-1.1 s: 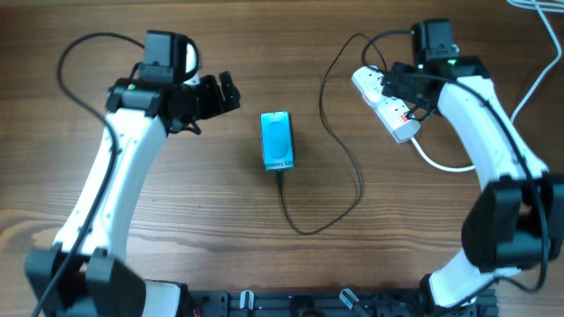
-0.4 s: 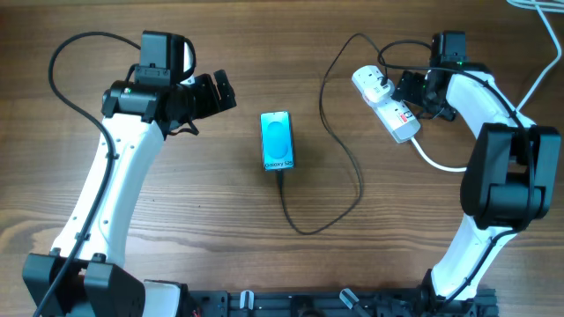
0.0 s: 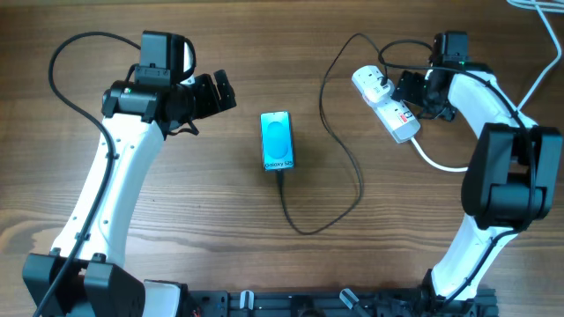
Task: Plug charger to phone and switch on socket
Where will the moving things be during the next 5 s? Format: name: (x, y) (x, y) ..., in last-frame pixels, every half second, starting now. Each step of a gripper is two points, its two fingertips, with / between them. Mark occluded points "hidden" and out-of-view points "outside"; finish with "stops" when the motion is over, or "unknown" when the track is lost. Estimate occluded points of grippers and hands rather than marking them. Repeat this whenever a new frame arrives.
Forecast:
robot's left gripper: (191, 109)/(233, 94) (191, 109)/(232, 94) (191, 109)/(232, 94) (191, 109)/(232, 94) (191, 109)/(232, 94) (191, 109)/(232, 94) (191, 109)/(232, 94) (191, 109)/(232, 94) (175, 109)/(220, 94) (146, 118)/(196, 106) (136, 153)/(185, 140)
robot's right gripper: (398, 95)/(434, 108) (394, 98)/(430, 110) (407, 136)/(453, 148) (423, 162)/(467, 178) (398, 165)/(447, 154) (403, 163)/(452, 159) stops

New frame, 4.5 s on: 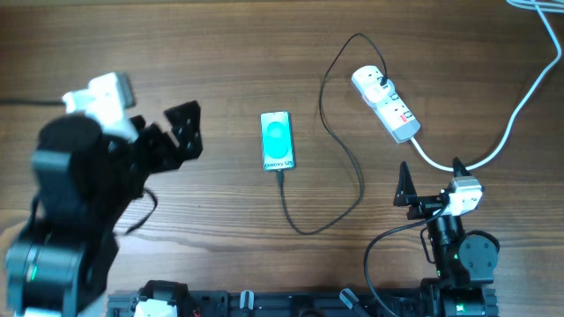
robot's left gripper: (146, 118)/(196, 106) (136, 153)/(185, 140) (145, 157)/(196, 161) (155, 157)/(203, 164) (153, 158)/(198, 161) (152, 168)/(199, 169) (148, 168)/(196, 168) stops

